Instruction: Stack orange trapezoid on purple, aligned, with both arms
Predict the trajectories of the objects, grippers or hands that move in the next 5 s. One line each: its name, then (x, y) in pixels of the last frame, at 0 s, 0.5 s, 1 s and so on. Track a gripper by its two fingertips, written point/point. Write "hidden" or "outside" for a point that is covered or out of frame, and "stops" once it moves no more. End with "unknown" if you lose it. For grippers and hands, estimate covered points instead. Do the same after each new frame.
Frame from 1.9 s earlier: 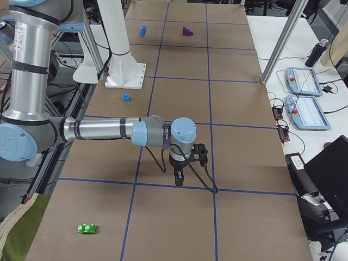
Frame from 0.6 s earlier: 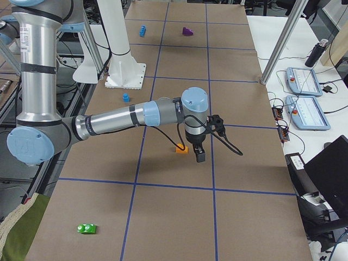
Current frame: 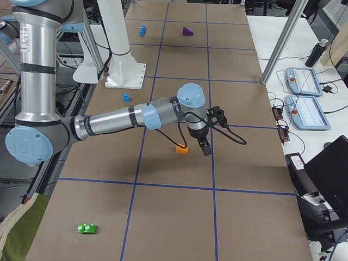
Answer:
purple trapezoid block: (187, 32) (187, 32) (187, 32) (187, 32) (187, 32) (187, 32) (187, 31) (189, 34) (190, 46) (186, 65) (184, 74)
robot's left gripper: outside (194, 9)/(192, 13) (191, 21)/(189, 26) (189, 26)/(187, 32) (188, 29)/(186, 34) (187, 31)/(186, 34) (187, 32)/(186, 34) (189, 32)/(188, 34) (189, 45)/(188, 46) (185, 65)/(185, 67) (183, 73)/(183, 76)

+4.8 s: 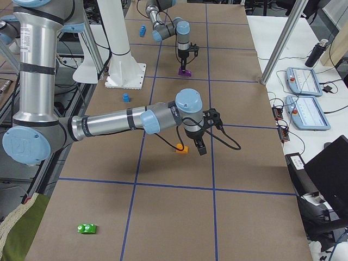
robot's left gripper: (184, 72)/(183, 74) (183, 75)/(183, 77) (183, 76)/(183, 79) (183, 76)/(183, 79) (184, 76)/(183, 79) (185, 70)/(184, 77) (187, 46)/(183, 51) (199, 18)/(194, 23) (202, 7)/(196, 12) stops
robot's right gripper: (195, 136)/(202, 152) (195, 136)/(202, 152) (195, 136)/(202, 152) (195, 135)/(202, 152) (195, 135)/(202, 152) (195, 135)/(202, 152) (194, 127)/(197, 143) (191, 125)/(191, 139) (182, 136)/(182, 149) (179, 143)/(179, 152) (179, 144)/(179, 153)

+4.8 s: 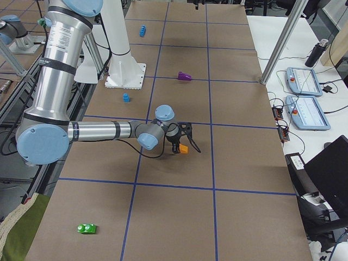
orange trapezoid block: (182, 149) (184, 141) (187, 133) (188, 118) (188, 97) (188, 75) (186, 70) (184, 70) stops
robot's left gripper: (202, 7)/(196, 11) (202, 7)/(196, 12) (201, 6)/(196, 11) outside/(194, 4) outside outside stops
robot's right gripper: (179, 144)/(179, 152) (180, 145)/(180, 152) (182, 140)/(182, 144) (192, 112)/(192, 117) (191, 83)/(190, 86) (187, 70)/(186, 74) (183, 68)/(182, 71) (182, 68)/(181, 71) (182, 69)/(181, 72) stops

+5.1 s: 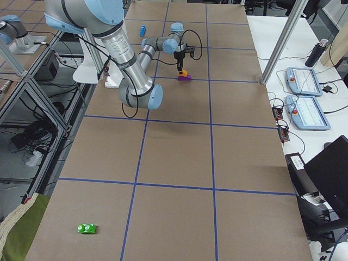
robot's right gripper: (181, 72)/(181, 74) (181, 72)/(181, 75) (181, 72)/(181, 76) (182, 67)/(182, 75) (192, 62)/(193, 71) (208, 74)/(211, 85) (212, 111)/(219, 125) (189, 151)/(194, 167) (176, 164)/(180, 182) (177, 163)/(181, 181) (179, 162)/(182, 180)

